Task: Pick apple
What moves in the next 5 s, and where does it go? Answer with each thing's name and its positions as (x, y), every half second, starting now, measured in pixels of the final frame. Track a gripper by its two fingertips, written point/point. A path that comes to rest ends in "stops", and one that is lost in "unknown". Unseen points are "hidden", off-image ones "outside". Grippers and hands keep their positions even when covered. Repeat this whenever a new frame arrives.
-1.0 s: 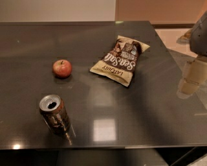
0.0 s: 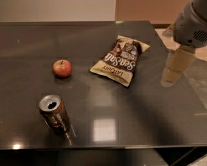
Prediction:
robot gripper: (166, 85)/(164, 34) (150, 77)/(149, 30) (135, 73)/(135, 28) (126, 71)/(125, 28) (119, 70)/(118, 29) (111, 69)/(110, 31) (110, 69)/(109, 31) (101, 67)/(102, 32) (92, 66)/(95, 32) (81, 70)/(85, 37) (80, 69)/(83, 38)

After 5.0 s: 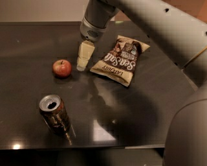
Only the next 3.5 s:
red apple: (62, 69) (62, 69) (62, 69) (62, 69) (62, 69) (62, 68) (62, 66) (62, 60)
robot gripper: (80, 69)/(83, 38) (76, 70)/(79, 40) (71, 72)/(74, 43) (67, 75)/(70, 46) (65, 77)/(67, 50) (63, 77)/(65, 55) (62, 74)/(64, 58) (62, 68)/(64, 52)

